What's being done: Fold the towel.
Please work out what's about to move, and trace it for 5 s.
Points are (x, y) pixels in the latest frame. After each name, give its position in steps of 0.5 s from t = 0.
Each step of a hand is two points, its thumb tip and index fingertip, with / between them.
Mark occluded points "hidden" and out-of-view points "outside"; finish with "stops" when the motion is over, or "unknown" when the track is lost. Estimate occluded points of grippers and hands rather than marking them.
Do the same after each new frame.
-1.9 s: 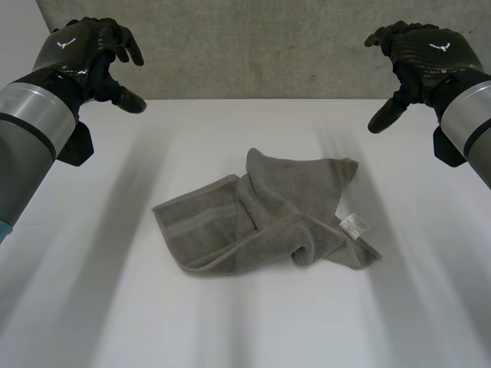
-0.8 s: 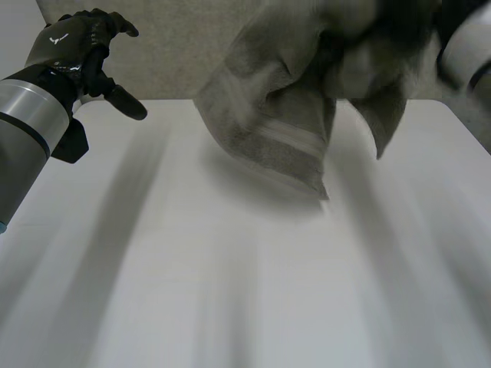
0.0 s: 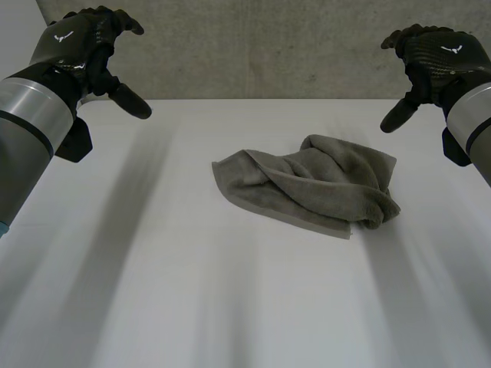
gray towel: (311, 186) (311, 186) (311, 186) (311, 186) (309, 185) (308, 197) (307, 217) (306, 234) (306, 234) (302, 223) (304, 217)
left robot hand: (147, 113)/(141, 32) (147, 117)/(141, 37) (161, 135)/(160, 60) (214, 169)/(228, 107) (197, 192)/(214, 129) (199, 212)/(220, 151) (214, 228)/(239, 174) (225, 245)/(253, 199) (223, 226)/(243, 197) (212, 222)/(230, 190) (212, 232)/(231, 198)
right robot hand: (385, 128)/(383, 46) (386, 126)/(386, 44) (375, 151)/(361, 77) (359, 202)/(337, 149) (337, 221)/(317, 185) (335, 242)/(310, 203) (346, 264)/(314, 209) (355, 284)/(320, 224) (350, 299)/(321, 260) (358, 255)/(337, 224) (372, 221)/(358, 196)

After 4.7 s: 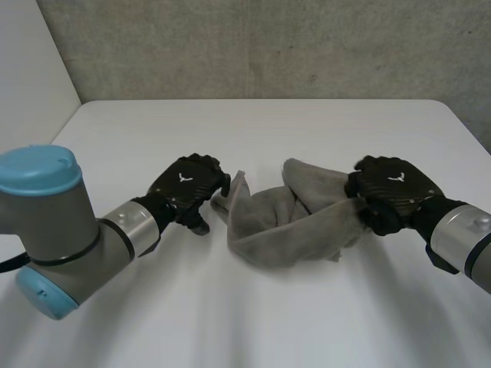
gray towel: (299, 217) (307, 217) (314, 217) (302, 215) (284, 212) (267, 209) (266, 210) (266, 213) (267, 214) (268, 215) (270, 219)
left robot hand: (204, 231)/(225, 193) (217, 233)/(235, 202) (230, 236)/(246, 211) (213, 240)/(228, 217) (188, 245)/(202, 222) (163, 250)/(177, 228) (159, 258)/(172, 237) (158, 259)/(171, 238) (155, 257)/(167, 235) (151, 254)/(163, 231) (151, 251)/(163, 228)
right robot hand: (366, 219)/(351, 193) (377, 222)/(363, 197) (388, 225)/(376, 202) (384, 233)/(368, 208) (377, 242)/(356, 215) (370, 251)/(344, 222) (399, 264)/(360, 224) (380, 256)/(346, 225) (363, 258)/(338, 235) (355, 266)/(331, 243) (349, 269)/(311, 242)

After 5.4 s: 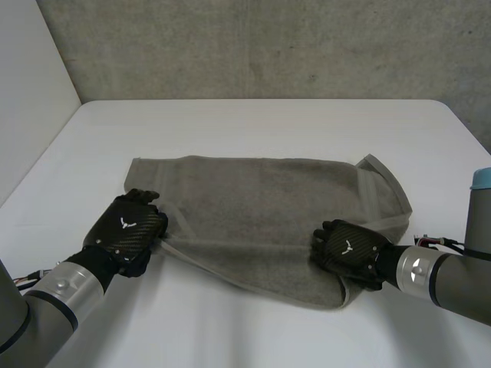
gray towel: (270, 220) (271, 219) (269, 215) (269, 206) (271, 201) (278, 188) (282, 218) (281, 217) (265, 208) (259, 218) (257, 213)
left robot hand: (151, 250)/(163, 228) (150, 248)/(162, 227) (148, 247)/(160, 226) (147, 244)/(161, 221) (135, 229)/(148, 202) (108, 194)/(120, 165) (117, 239)/(134, 211) (105, 230)/(120, 207) (70, 192)/(81, 164) (117, 211)/(129, 191) (130, 189)/(143, 169)
right robot hand: (342, 276)/(315, 258) (347, 270)/(325, 252) (371, 251)/(350, 238) (398, 237)/(378, 217) (409, 220)/(390, 199) (428, 179)/(410, 156) (423, 218)/(407, 195) (426, 214)/(409, 191) (417, 202)/(400, 179) (401, 201)/(385, 180) (380, 193)/(365, 175)

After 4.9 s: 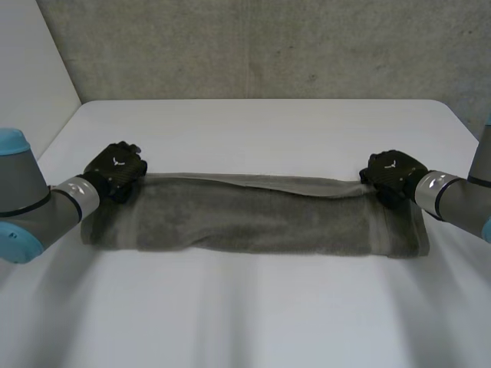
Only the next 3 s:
gray towel: (257, 215) (257, 206) (257, 207) (257, 207) (256, 208) (312, 213) (308, 219)
left robot hand: (129, 190)/(143, 170) (134, 182)/(147, 163) (122, 181)/(140, 141) (125, 187)/(140, 136) (136, 198)/(144, 144) (137, 200)/(140, 144) (133, 198)/(137, 142)
right robot hand: (380, 197)/(364, 179) (381, 176)/(368, 159) (390, 187)/(364, 142) (397, 202)/(373, 157) (405, 222)/(389, 193) outside (212, 235)/(195, 215)

